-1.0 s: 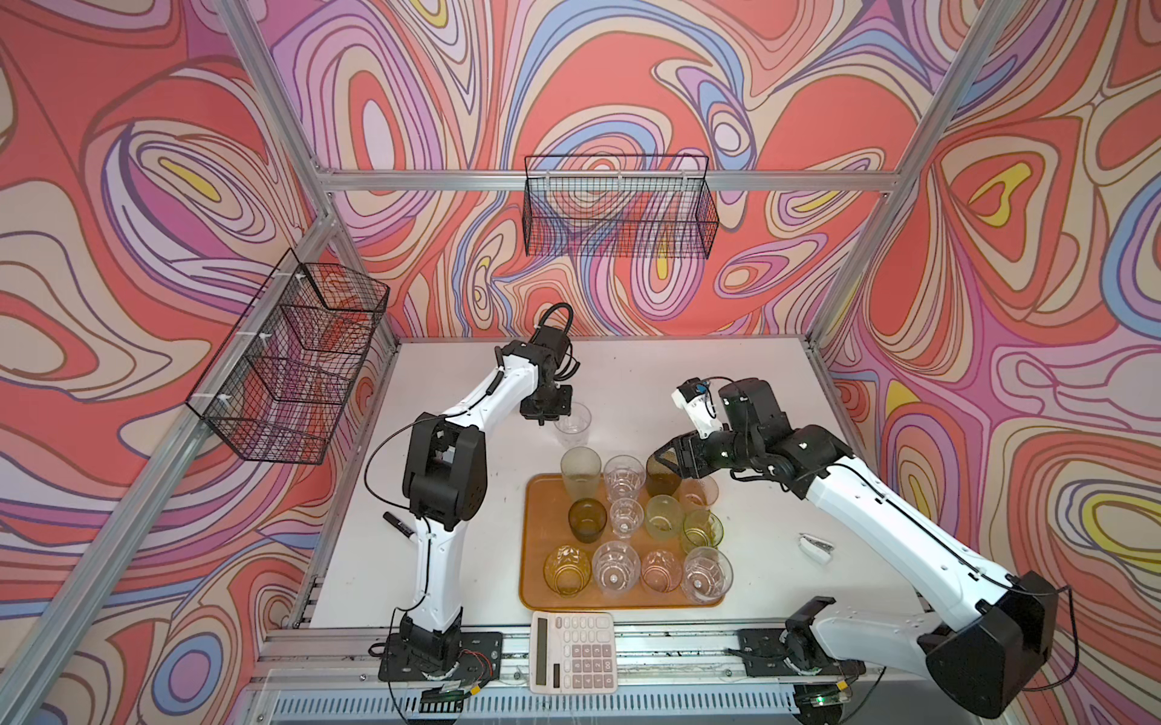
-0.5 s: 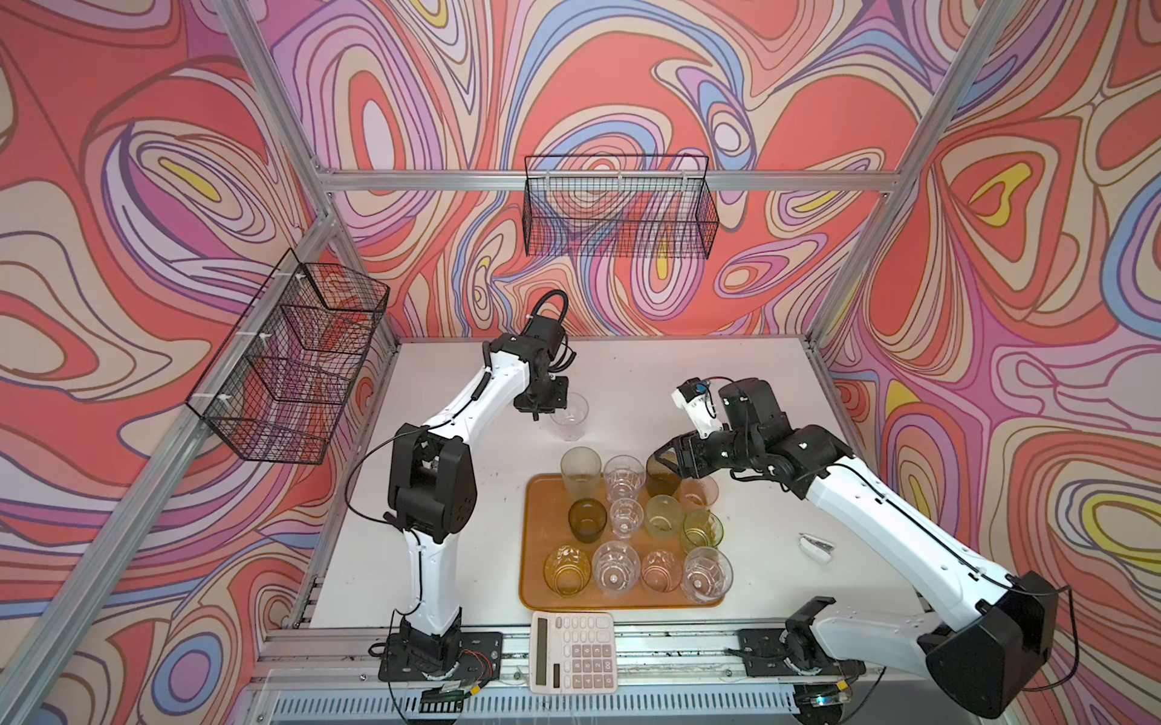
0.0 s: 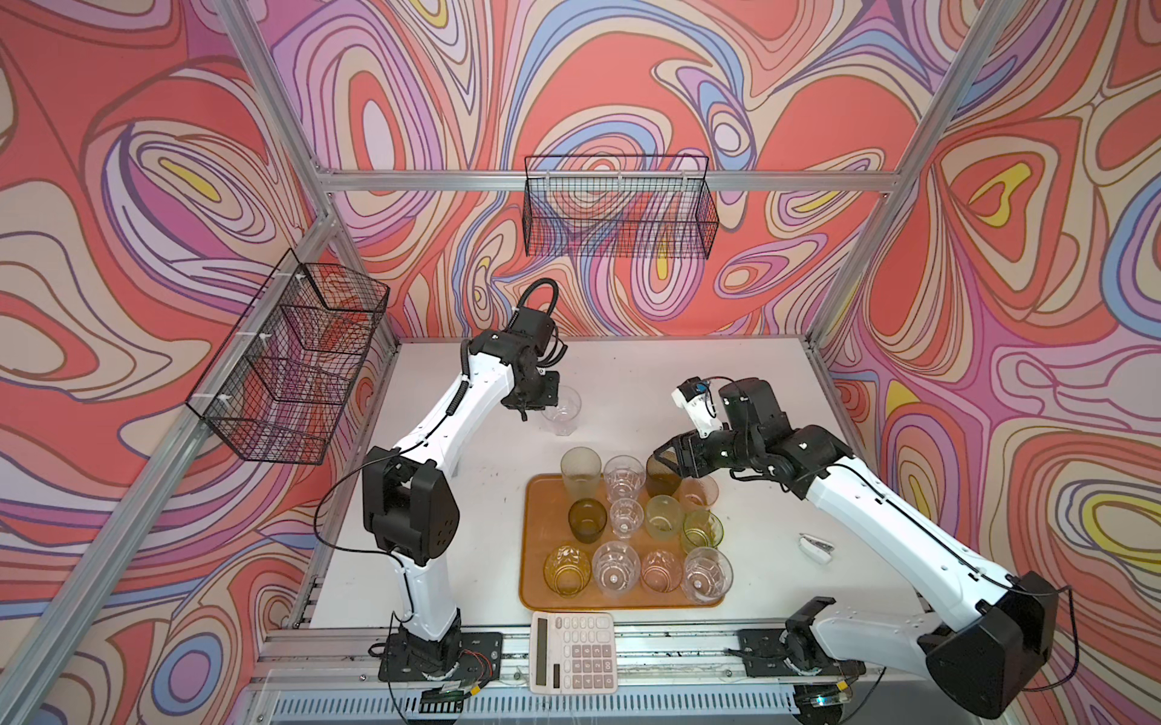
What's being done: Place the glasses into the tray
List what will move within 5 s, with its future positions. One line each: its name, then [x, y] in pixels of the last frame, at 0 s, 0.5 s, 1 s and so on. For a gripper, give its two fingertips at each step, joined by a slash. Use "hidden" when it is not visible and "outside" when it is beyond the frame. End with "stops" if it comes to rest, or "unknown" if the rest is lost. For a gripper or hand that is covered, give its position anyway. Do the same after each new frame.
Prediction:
clear drinking glass: [561, 411] [549, 422] [538, 435] [530, 457] [527, 485] [531, 505] [541, 517] [545, 521] stops
robot's left gripper: [541, 403]/[543, 403] [525, 413]/[528, 413] [515, 427]/[518, 427] [504, 453]/[507, 453] [502, 480]/[504, 480] [510, 504]/[512, 504] [518, 512]/[520, 511] [521, 514]/[523, 514] [525, 516]/[527, 516] stops

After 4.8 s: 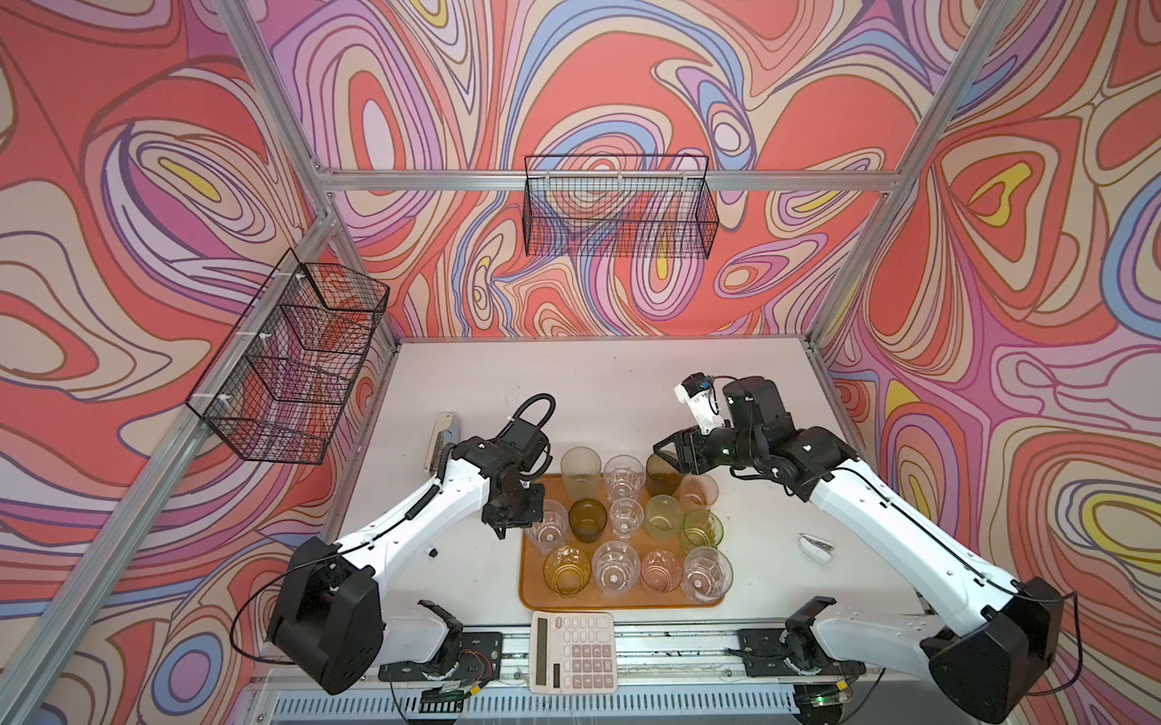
robot's left gripper: [524, 522]/[531, 521] [522, 521]/[533, 520] [513, 512]/[536, 511] [496, 483]/[546, 485] [479, 441]/[531, 446] [450, 414]/[500, 413] [436, 433]/[483, 430] [437, 444]/[484, 442] [447, 452]/[492, 452] [435, 436]/[478, 431] [436, 441]/[480, 436]
robot's right gripper: [655, 449]/[676, 441] [655, 449]/[676, 441] [655, 449]/[676, 441] [654, 445]/[682, 436] [665, 423]/[706, 412] [715, 380]/[761, 377] [744, 396]/[790, 399] [730, 424]/[772, 425] [722, 427]/[764, 425] [722, 427]/[762, 426] [735, 417]/[774, 420]

